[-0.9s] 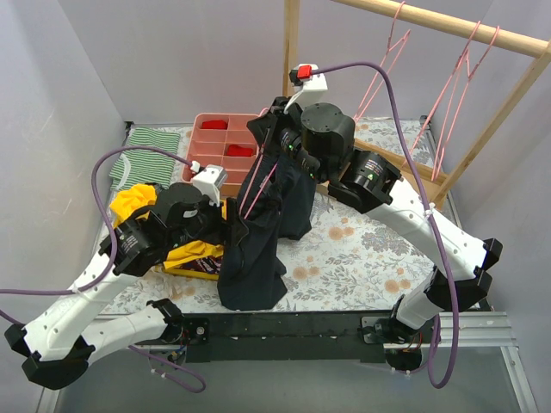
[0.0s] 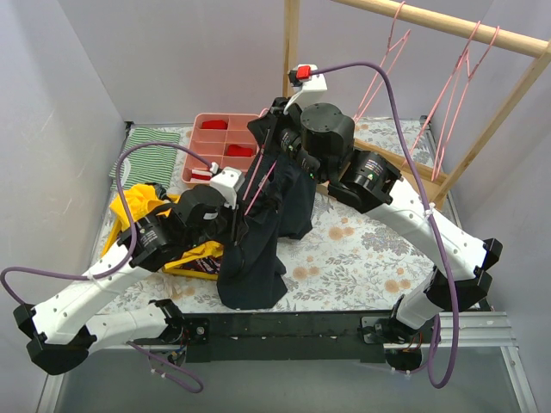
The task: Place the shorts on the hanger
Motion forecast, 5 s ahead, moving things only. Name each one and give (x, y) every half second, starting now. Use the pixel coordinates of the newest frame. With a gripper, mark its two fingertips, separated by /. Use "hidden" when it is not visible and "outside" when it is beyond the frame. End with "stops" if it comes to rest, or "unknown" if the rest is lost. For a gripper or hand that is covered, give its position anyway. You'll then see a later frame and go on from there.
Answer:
dark navy shorts: (263, 225) (267, 223) (272, 213) (280, 195) (300, 156) (305, 125) (313, 110) (313, 111) (313, 114) stops
pink wire hanger: (264, 167) (270, 163) (277, 153) (286, 138) (301, 97) (311, 61) (326, 46) (325, 46) (325, 50) stops
robot's left gripper: (238, 224)/(247, 227) (244, 217)/(248, 218) (246, 206)/(250, 207) (261, 189)/(264, 191) (273, 150)/(277, 151) (285, 110)/(289, 111) (299, 96)/(302, 97) (303, 96)/(306, 97) (299, 98)/(307, 99) (273, 91)/(307, 95) (231, 161)/(263, 158)
robot's right gripper: (252, 122)/(252, 122) (259, 127)/(272, 126) (266, 161)/(296, 150) (291, 209)/(315, 192) (290, 248)/(311, 232) (289, 267)/(308, 251) (287, 271)/(306, 256) (287, 274)/(304, 258) (286, 276)/(304, 261) (285, 276)/(304, 260) (289, 264)/(312, 249)

